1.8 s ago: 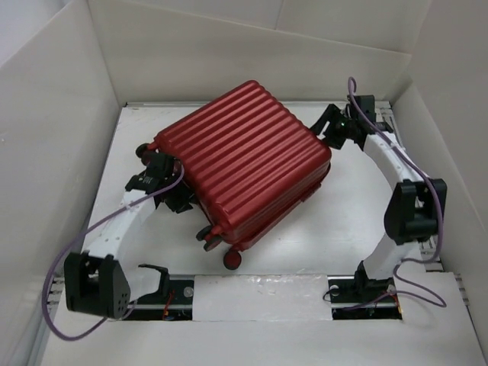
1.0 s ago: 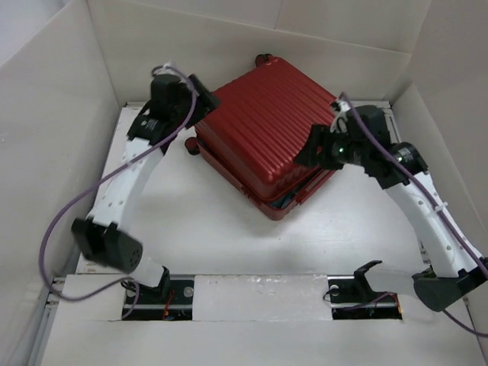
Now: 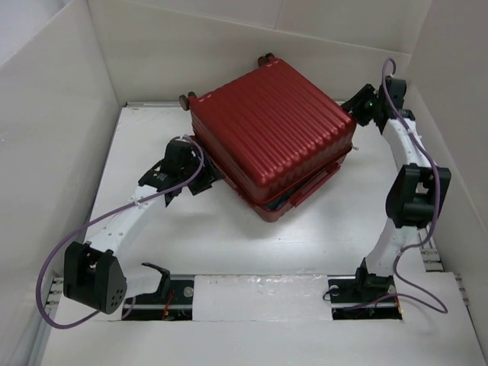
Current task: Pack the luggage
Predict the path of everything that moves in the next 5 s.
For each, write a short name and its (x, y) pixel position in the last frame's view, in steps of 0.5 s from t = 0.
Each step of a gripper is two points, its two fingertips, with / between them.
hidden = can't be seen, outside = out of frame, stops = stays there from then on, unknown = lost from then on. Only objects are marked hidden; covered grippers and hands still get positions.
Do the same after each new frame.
red hard-shell suitcase: (270, 136) (255, 150) (254, 150) (254, 150) (255, 150) (254, 150) (249, 150) (243, 149) stops
robot's left gripper: (212, 184)/(223, 176) (178, 152)/(195, 141) (205, 133)/(205, 132) (194, 165)/(195, 164) (194, 173)/(198, 171) (189, 192)/(191, 191) (202, 226)/(205, 224) (201, 214)/(204, 212) (196, 199)/(203, 195) (189, 201)/(198, 195) (187, 199)/(195, 194)
robot's right gripper: (339, 111)/(347, 118) (325, 153)/(336, 158) (344, 154)/(344, 154) (334, 185)/(340, 187) (321, 194)/(332, 196) (332, 182)/(339, 184) (323, 163)/(325, 165) (308, 161)/(312, 163) (311, 196)/(318, 199) (301, 197)/(312, 198) (301, 197)/(307, 197)

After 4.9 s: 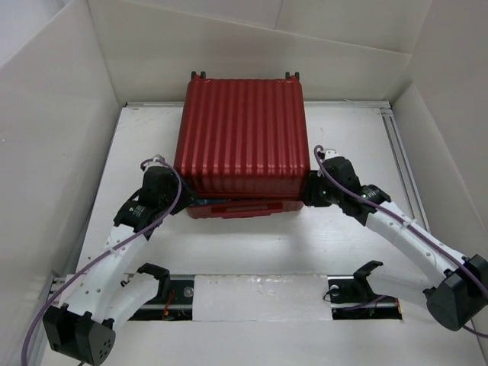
red hard-shell suitcase: (243, 149) (243, 149) (243, 149) (243, 149) (243, 148) (251, 146) (272, 140) (276, 144) stops
robot's left gripper: (188, 199)/(196, 194) (185, 199)/(193, 194) (187, 197)/(195, 192) (181, 204)/(192, 195) (180, 196)/(182, 195) (186, 191)/(187, 190) (221, 200)/(223, 200) (229, 204)/(233, 203) (222, 206)/(228, 205) stops
robot's right gripper: (301, 196)/(308, 196) (299, 197)/(309, 197) (299, 199)/(305, 199) (301, 199)/(303, 199) (302, 202)/(303, 202) (280, 210)/(282, 210) (217, 215)/(217, 215) (274, 209)/(283, 209) (310, 201)/(323, 204) (316, 189)/(326, 191) (309, 188)/(326, 187)

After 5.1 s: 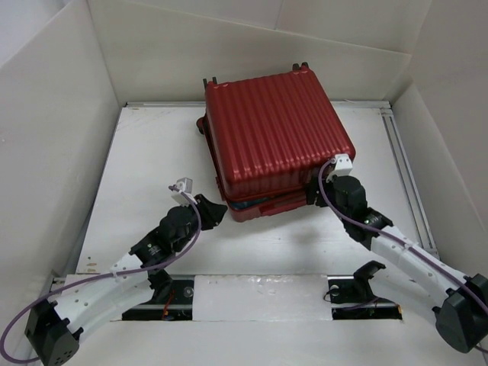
robot's left gripper: (221, 207)/(225, 206) (221, 206)/(225, 205) (222, 206)/(226, 205) (222, 206)/(226, 205) (218, 204)/(223, 203) (224, 198)/(229, 197) (232, 195)/(235, 194) (235, 193)/(236, 193) (196, 148)/(211, 139) (197, 83)/(215, 69) (205, 81)/(221, 69)
robot's right gripper: (304, 187)/(320, 185) (308, 182)/(318, 181) (311, 187)/(320, 187) (311, 184)/(314, 184) (311, 186)/(313, 186) (297, 198)/(297, 198) (255, 204)/(255, 204) (210, 245)/(210, 245) (263, 203)/(280, 195) (337, 122)/(363, 132) (319, 121)/(341, 125)

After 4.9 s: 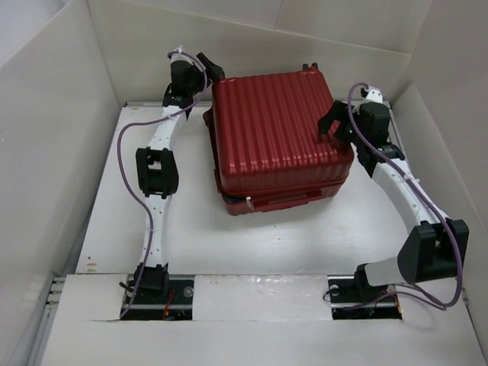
red hard-shell suitcase: (278, 141) (276, 140) (264, 136) (260, 134) (264, 135) (264, 135) (266, 132) (252, 141) stops
robot's left gripper: (205, 81)/(222, 69) (214, 91)/(215, 90) (200, 128)/(200, 127) (211, 171)/(212, 170) (210, 183)/(217, 179) (211, 180)/(218, 176) (221, 172)/(223, 171) (238, 204)/(239, 203) (194, 178)/(209, 169) (146, 84)/(162, 66) (154, 139)/(160, 120)
robot's right gripper: (321, 121)/(344, 127) (319, 121)/(339, 123) (300, 111)/(318, 110) (286, 112)/(306, 105) (322, 122)/(342, 121) (323, 116)/(341, 120) (319, 115)/(338, 116) (302, 113)/(322, 108) (293, 130)/(314, 124) (299, 159)/(319, 149) (294, 175)/(314, 164)

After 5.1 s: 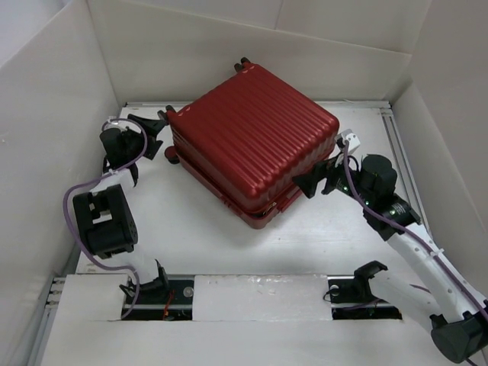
red hard-shell suitcase: (252, 144) (252, 144) (252, 143) (252, 143) (252, 143) (251, 143) (250, 143) (250, 143) (249, 141) (246, 136) (246, 136)
robot's left gripper: (160, 140)/(165, 121) (167, 122)/(166, 105) (174, 106)/(171, 97) (171, 85)/(170, 77) (171, 81)/(169, 72) (169, 89)/(166, 79) (167, 92)/(164, 83) (168, 94)/(165, 85) (167, 95)/(164, 86) (159, 120)/(159, 111) (159, 110)/(157, 101)
robot's right gripper: (293, 177)/(312, 165) (280, 200)/(297, 185) (280, 209)/(297, 193) (288, 212)/(308, 204) (285, 213)/(306, 207) (284, 212)/(294, 208) (276, 206)/(282, 204) (290, 204)/(300, 202) (260, 216)/(278, 208) (289, 200)/(289, 200) (295, 193)/(307, 195)

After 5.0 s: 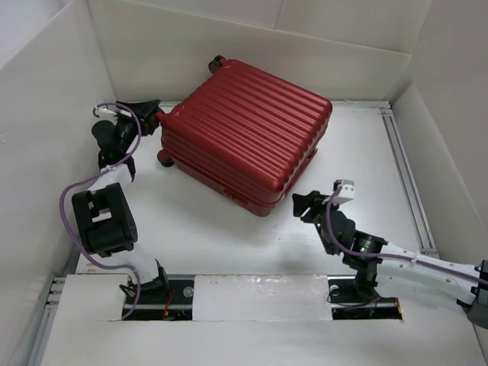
red hard-shell suitcase: (246, 136) (243, 135) (241, 135) (241, 135) (240, 137) (241, 138) (240, 139) (240, 141) (242, 148) (228, 155) (249, 136)
robot's left gripper: (159, 110)/(157, 101) (157, 106)/(156, 96) (156, 117)/(153, 107) (155, 102)/(151, 92) (154, 121)/(151, 110) (156, 127)/(154, 116) (156, 128)/(155, 118) (156, 130)/(154, 120) (156, 137)/(155, 127) (139, 152)/(135, 143) (179, 164)/(178, 156)
robot's right gripper: (294, 193)/(307, 195) (287, 206)/(293, 204) (289, 188)/(303, 183) (279, 193)/(289, 184) (285, 189)/(293, 180) (280, 193)/(288, 183) (281, 191)/(282, 189) (277, 206)/(277, 206) (264, 224)/(264, 224) (256, 230)/(256, 230) (310, 160)/(310, 160)

